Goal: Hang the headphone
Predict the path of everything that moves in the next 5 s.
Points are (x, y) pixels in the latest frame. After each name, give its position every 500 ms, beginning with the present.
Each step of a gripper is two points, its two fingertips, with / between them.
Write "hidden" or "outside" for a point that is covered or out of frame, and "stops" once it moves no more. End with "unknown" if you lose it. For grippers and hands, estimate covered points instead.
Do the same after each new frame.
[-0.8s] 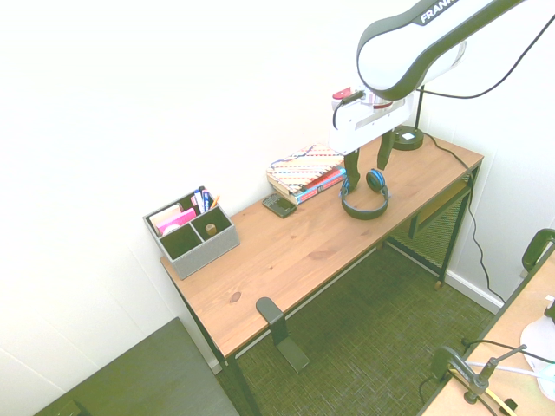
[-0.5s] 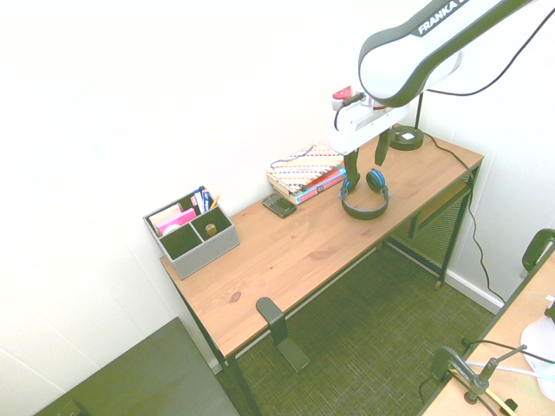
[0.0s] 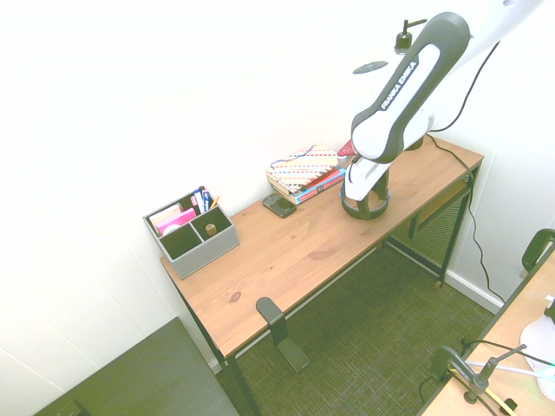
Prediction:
black and blue headphones: (365, 195) (365, 195) (365, 195) (365, 195) (366, 195) (381, 193) (393, 178) (367, 241) (341, 305) (320, 355) (316, 351)
robot gripper: (366, 219)/(382, 199) (353, 219)/(368, 199) (346, 219)/(362, 201) (352, 218)/(362, 208) (358, 218)/(362, 213) (364, 214)/(369, 210) (364, 198)/(369, 195) (338, 256)/(344, 253) (312, 314)/(318, 310) (290, 360)/(297, 355) (282, 359)/(292, 351)

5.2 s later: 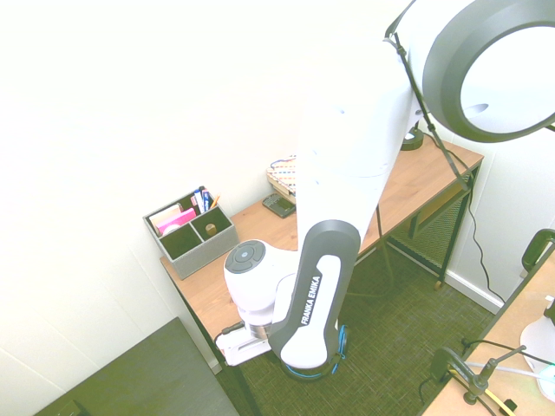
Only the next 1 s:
black and blue headphones: (314, 349) (298, 368) (293, 362)
robot gripper: (278, 358)/(290, 349) (266, 360)/(297, 339) (284, 294)/(315, 271)

